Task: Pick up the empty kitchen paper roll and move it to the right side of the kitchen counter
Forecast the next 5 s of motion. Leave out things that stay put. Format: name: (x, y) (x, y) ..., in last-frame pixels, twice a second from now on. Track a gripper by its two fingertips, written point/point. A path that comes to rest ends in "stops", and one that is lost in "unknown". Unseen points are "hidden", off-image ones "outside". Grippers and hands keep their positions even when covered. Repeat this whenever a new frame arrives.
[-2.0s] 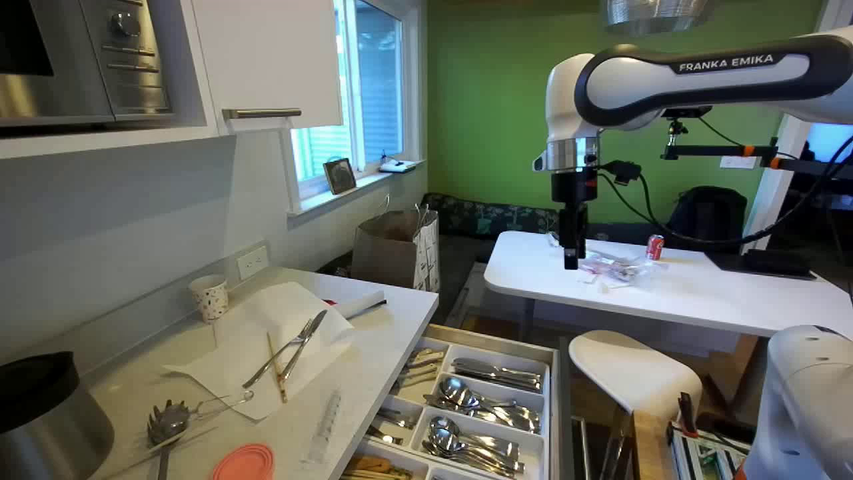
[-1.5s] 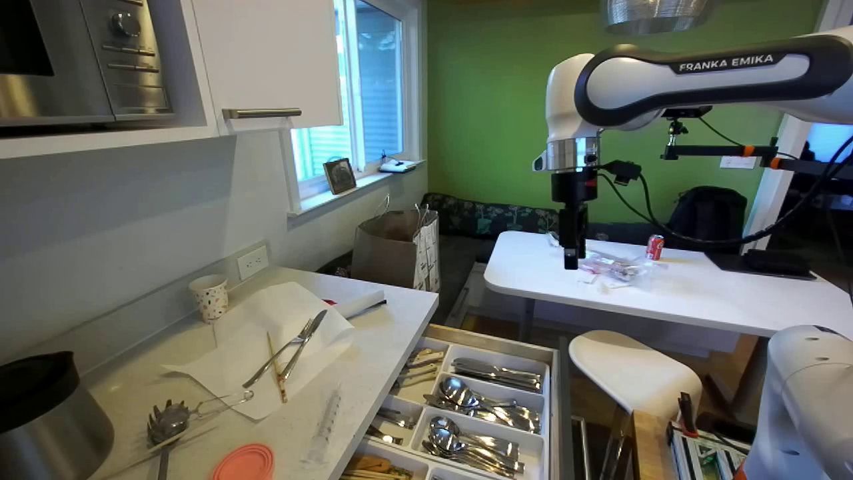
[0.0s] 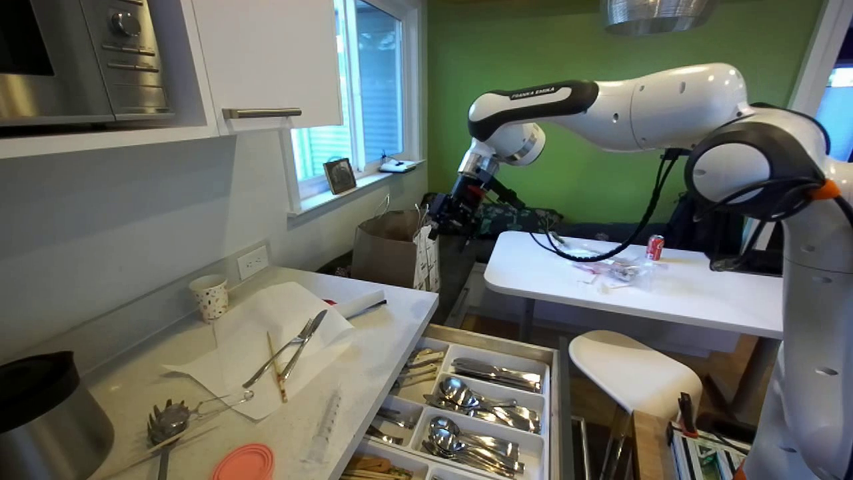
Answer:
empty kitchen paper roll: (352, 307) (352, 307) (352, 307) (352, 307) (352, 307) (352, 307) (352, 307) (352, 307) (355, 302) (360, 292) (365, 281)
white paper towel: (267, 348) (267, 348) (267, 348) (267, 348) (267, 348) (267, 348) (267, 348) (269, 348) (275, 344) (286, 340) (299, 336)
silver table knife: (304, 344) (304, 344) (304, 344) (304, 344) (304, 344) (304, 344) (304, 344) (306, 344) (311, 340) (318, 341) (327, 343)
silver fork: (280, 353) (280, 353) (280, 353) (280, 353) (280, 353) (280, 353) (280, 353) (281, 352) (286, 348) (292, 347) (297, 348)
gripper: (457, 254)/(433, 242) (454, 263)/(427, 248) (451, 262)/(423, 247) (426, 273)/(398, 256) (413, 283)/(387, 267) (403, 294)/(377, 278) (394, 301)/(374, 287) (383, 297)/(377, 292) (384, 286)/(383, 286) (387, 272)/(387, 272) (389, 259)/(389, 259)

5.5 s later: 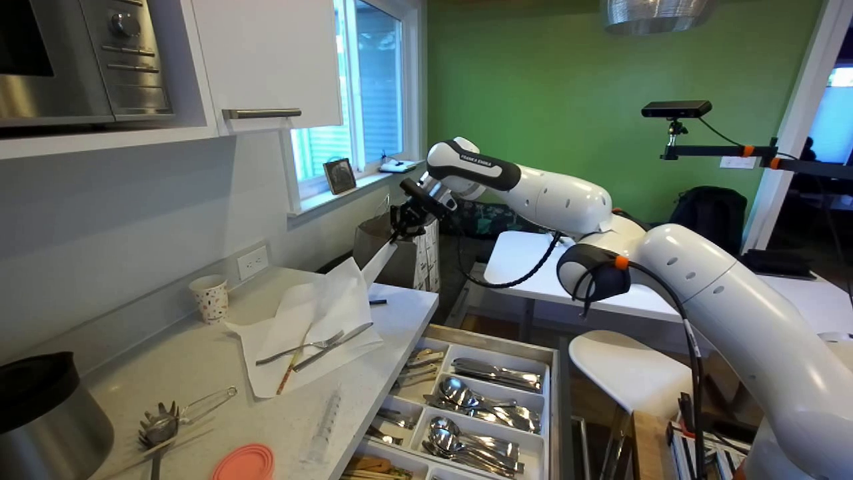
empty kitchen paper roll: (371, 271) (379, 249) (374, 243) (368, 237) (361, 231) (354, 242) (349, 251) (350, 256) (351, 265) (352, 273) (353, 280)
white paper towel: (311, 332) (332, 321) (328, 316) (323, 312) (317, 308) (311, 310) (307, 312) (306, 315) (305, 318) stops
silver table knife: (335, 345) (346, 334) (349, 336) (351, 339) stops
silver fork: (301, 348) (297, 354) (295, 358) (293, 362) (291, 365) stops
thin wooden brush: (293, 361) (300, 355) (300, 351) (300, 348) (300, 344) (296, 346) (293, 347) (292, 348) (290, 351) (286, 353) (277, 356)
gripper: (391, 244)/(391, 243) (396, 224)/(396, 224) (402, 214)/(401, 213) (400, 210)/(400, 210) (392, 218)/(391, 217) (379, 240)/(379, 239) (378, 241)/(378, 241) (377, 247)/(377, 247) (379, 257)/(379, 257) (379, 267)/(379, 267) (381, 272)/(381, 272)

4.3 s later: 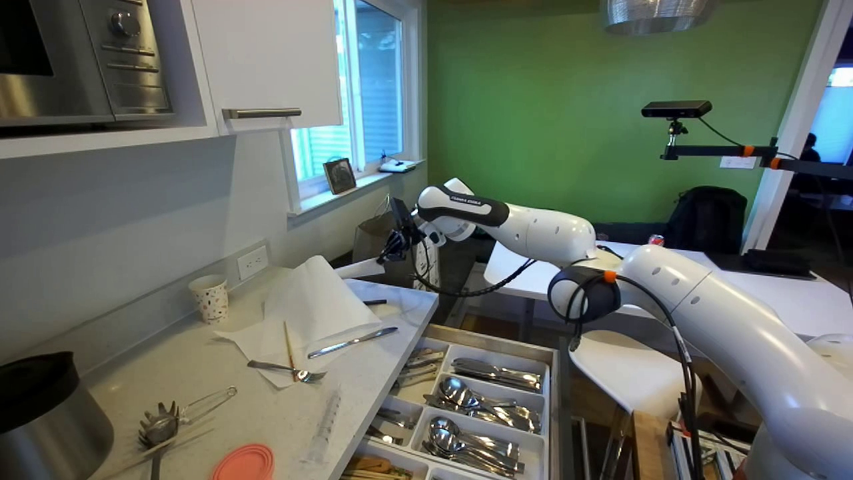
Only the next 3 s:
gripper: (379, 264)/(379, 264) (379, 270)/(379, 270) (384, 279)/(382, 273) (397, 274)/(386, 259) (420, 265)/(399, 250) (437, 263)/(411, 255) (445, 260)/(416, 257)

